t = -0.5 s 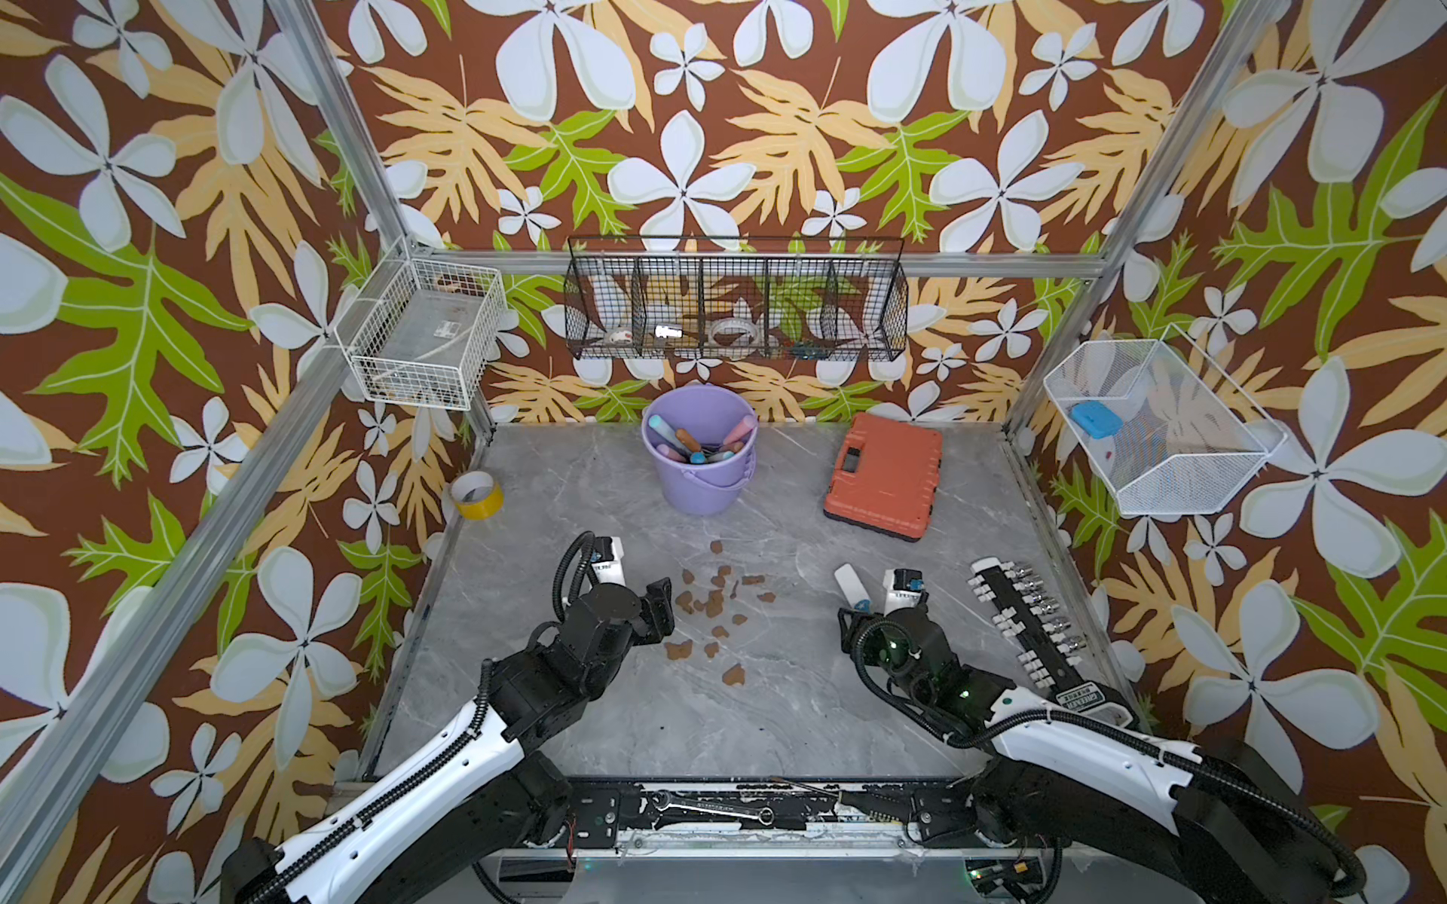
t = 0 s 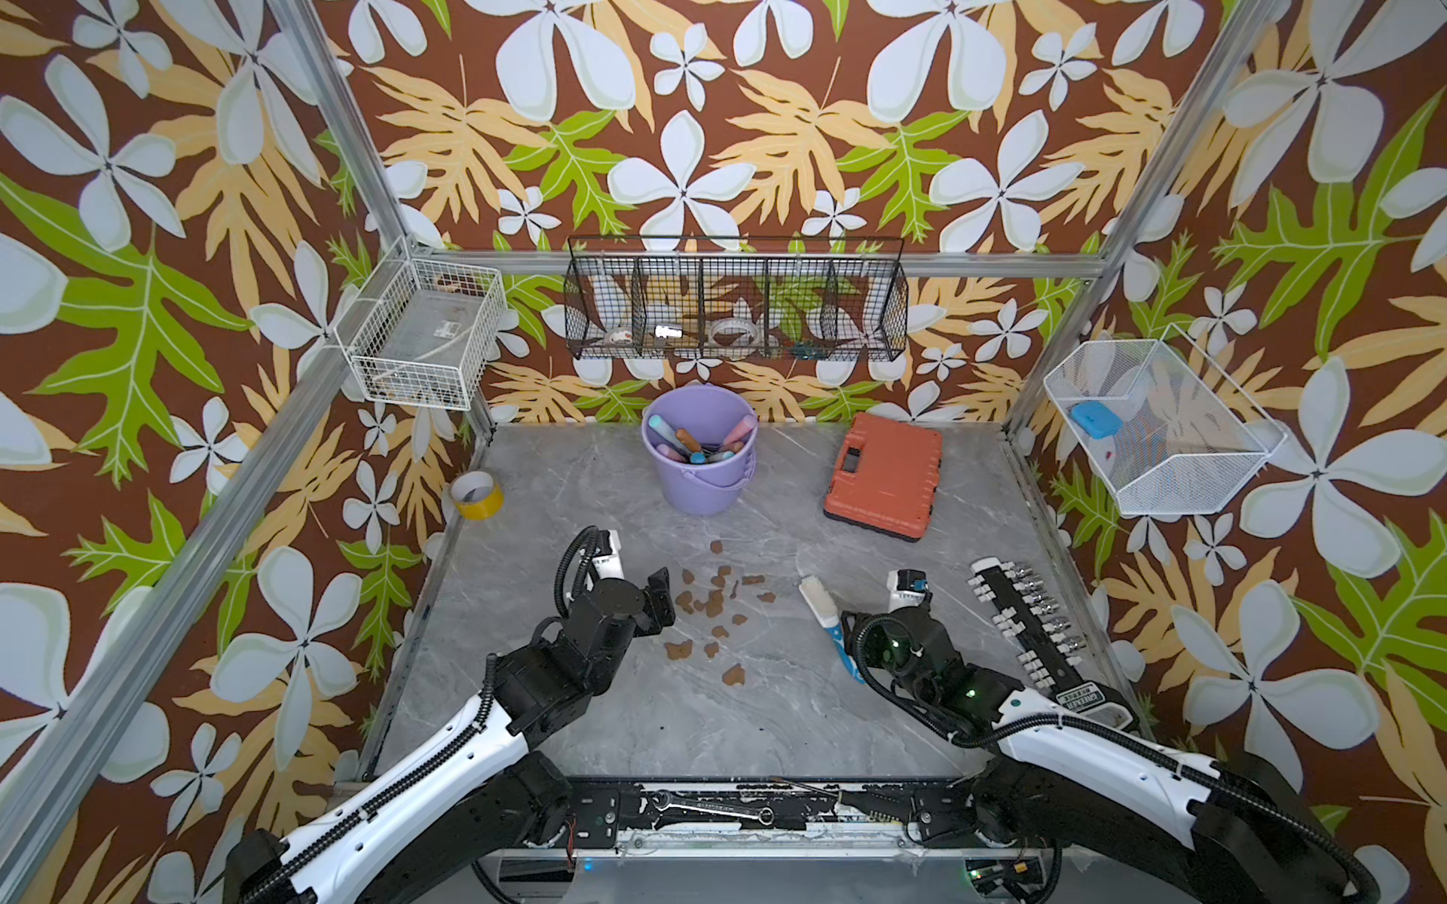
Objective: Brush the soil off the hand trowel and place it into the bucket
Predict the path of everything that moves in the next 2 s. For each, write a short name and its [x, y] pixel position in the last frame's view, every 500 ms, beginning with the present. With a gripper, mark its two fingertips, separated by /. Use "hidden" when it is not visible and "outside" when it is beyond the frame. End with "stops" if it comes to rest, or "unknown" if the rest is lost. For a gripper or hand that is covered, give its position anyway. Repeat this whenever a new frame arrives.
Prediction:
robot's left gripper: [614, 579]/[664, 572] [522, 583]/[583, 565] [518, 586]/[576, 570] [520, 559]/[577, 542] [520, 559]/[577, 542]
robot's right gripper: [844, 614]/[875, 620] [817, 564]/[871, 560] [877, 541]/[938, 540] [951, 569]/[1010, 582] [926, 550]/[982, 553]

